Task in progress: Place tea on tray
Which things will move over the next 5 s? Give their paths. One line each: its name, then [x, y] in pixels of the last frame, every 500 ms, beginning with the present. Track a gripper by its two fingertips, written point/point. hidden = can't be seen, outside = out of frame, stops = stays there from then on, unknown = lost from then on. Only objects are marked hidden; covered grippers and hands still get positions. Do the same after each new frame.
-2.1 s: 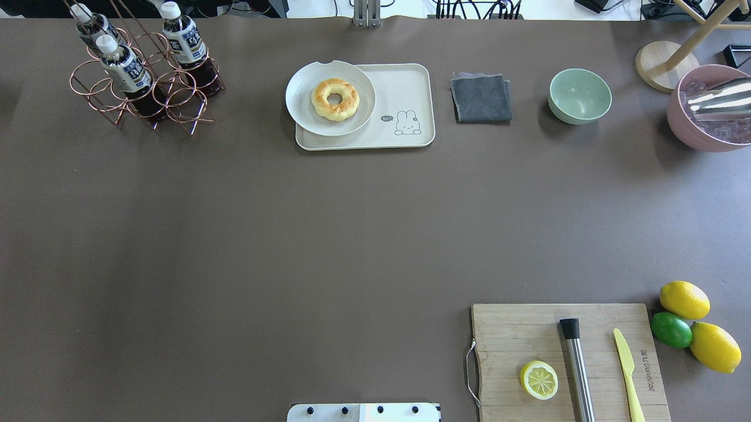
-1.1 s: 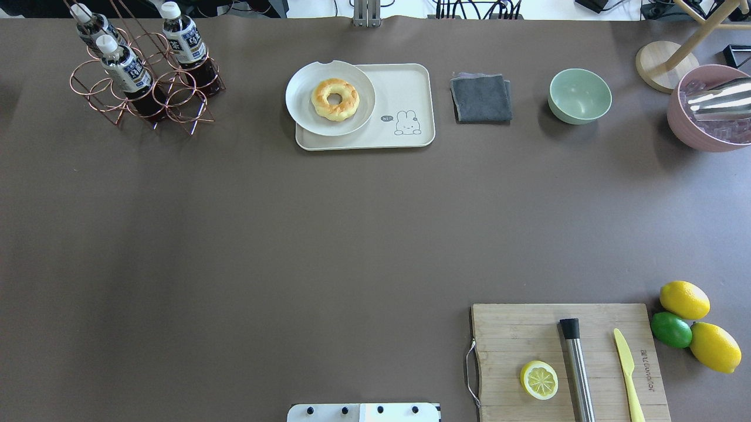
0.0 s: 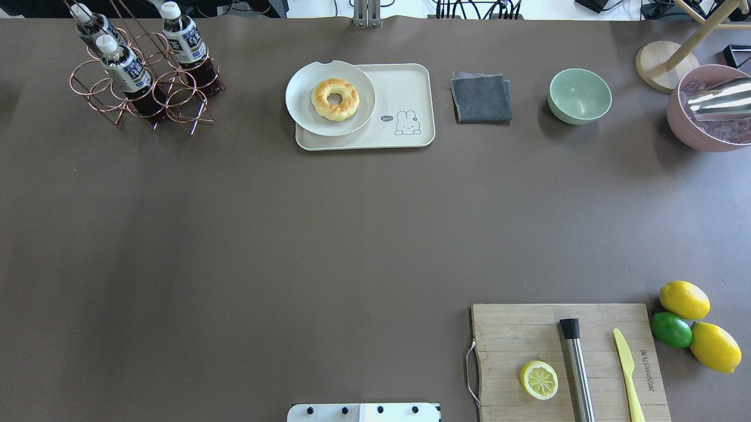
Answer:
robot's left gripper: outside outside outside outside outside outside outside/[34, 58] [36, 37]/[85, 52] [62, 31]/[109, 39] [77, 28]/[122, 36] [90, 40]/[127, 47]

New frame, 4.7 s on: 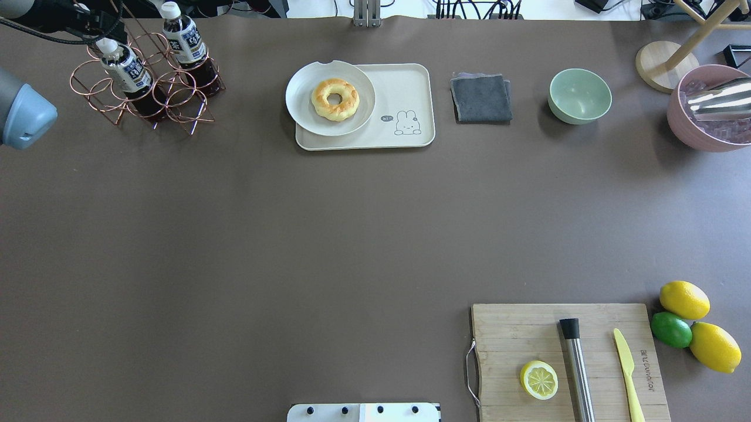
dark tea bottle with white cap: [134, 83] [134, 83] [134, 83] [134, 83] [134, 83] [134, 83] [125, 73] [112, 57] [95, 39] [81, 24] [89, 39]
robot's left gripper: [80, 30]/[124, 39] [95, 43]/[130, 51] [100, 44]/[131, 51] [90, 36]/[121, 42] [91, 37]/[119, 43] [98, 39]/[119, 43] [99, 30]/[115, 33] [75, 1]/[93, 5] outside outside outside

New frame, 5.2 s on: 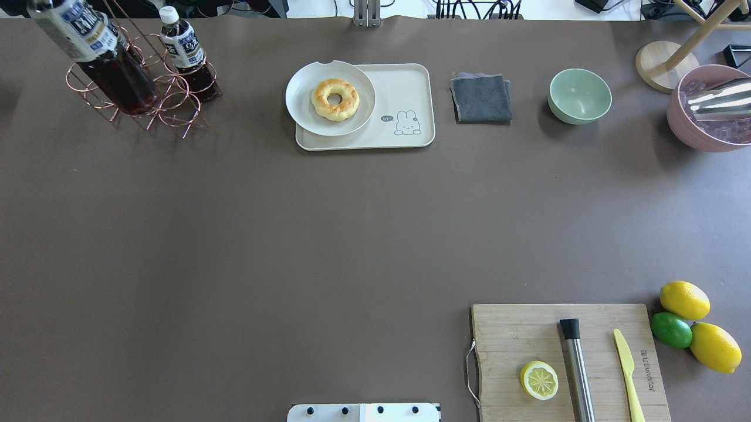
dark tea bottle with white cap: [96, 52] [206, 121] [301, 160] hidden hidden hidden hidden hidden hidden hidden [366, 219]
robot's left gripper: outside [154, 66]/[176, 64] [265, 118]/[287, 116] [326, 147]/[347, 147] [348, 168]/[368, 169] [353, 185]/[373, 186] [355, 192]/[375, 193] [355, 193]/[374, 195] [352, 195]/[373, 196] [337, 193]/[391, 197] [316, 156]/[371, 162]

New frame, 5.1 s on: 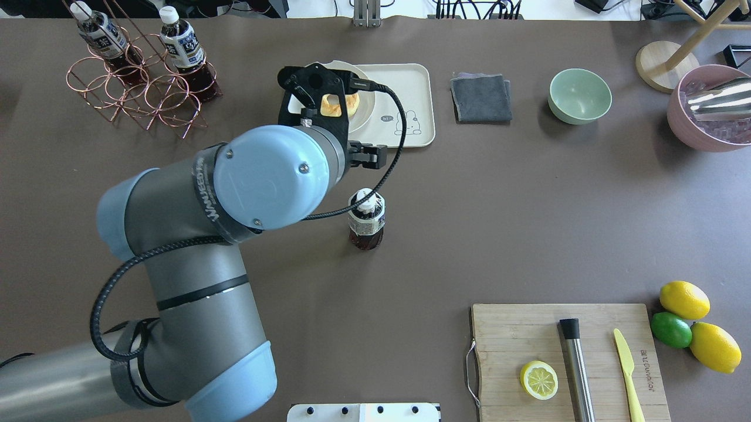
robot's left gripper: [311, 150]/[367, 155] [248, 109]/[303, 117] [170, 102]/[226, 109] [25, 110]/[86, 111] outside outside outside outside outside stops
robot's right gripper: outside outside outside outside outside [699, 102]/[743, 97] [557, 93]/[606, 92] [444, 127]/[500, 127] [361, 168]/[422, 168] [329, 187]/[387, 186] [326, 187]/[382, 185]

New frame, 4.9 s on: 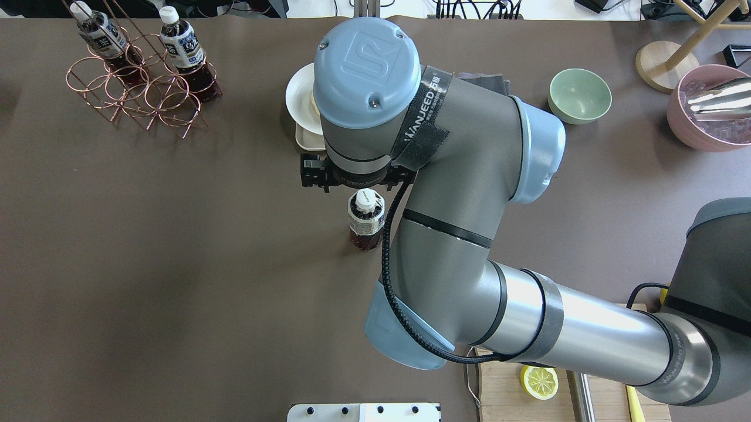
dark tea bottle with white cap: [366, 219] [366, 219] [366, 219] [366, 219] [366, 219] [367, 215] [371, 186] [393, 111] [409, 74] [419, 54] [416, 63]
robot's right gripper: [327, 187]/[383, 185] [325, 188]/[377, 186] [334, 191]/[384, 189] [340, 197]/[388, 195] [344, 202]/[386, 200] [354, 203]/[375, 203] [359, 172]/[378, 172] [387, 82]/[408, 83] [411, 21]/[429, 20] [412, 33]/[429, 32] [408, 47]/[425, 46]

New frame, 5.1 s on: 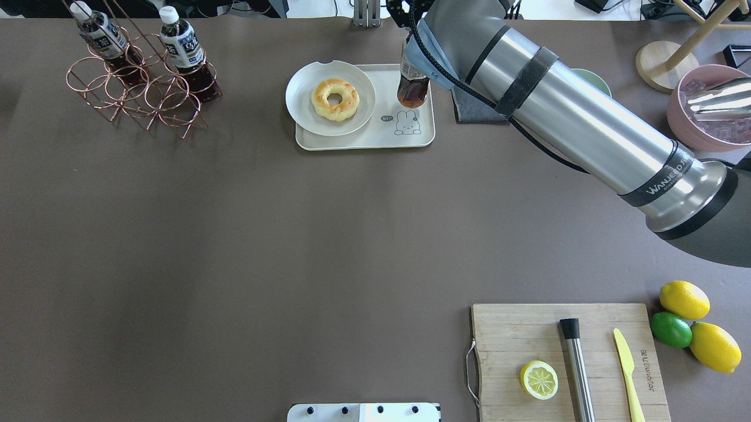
dark tea bottle with white cap: [415, 64] [413, 76] stops
robot's right gripper: [408, 50]/[424, 48] [408, 55]/[425, 54] [397, 38]/[440, 35] [421, 27]/[476, 28] [562, 82]/[621, 74] outside outside outside stops

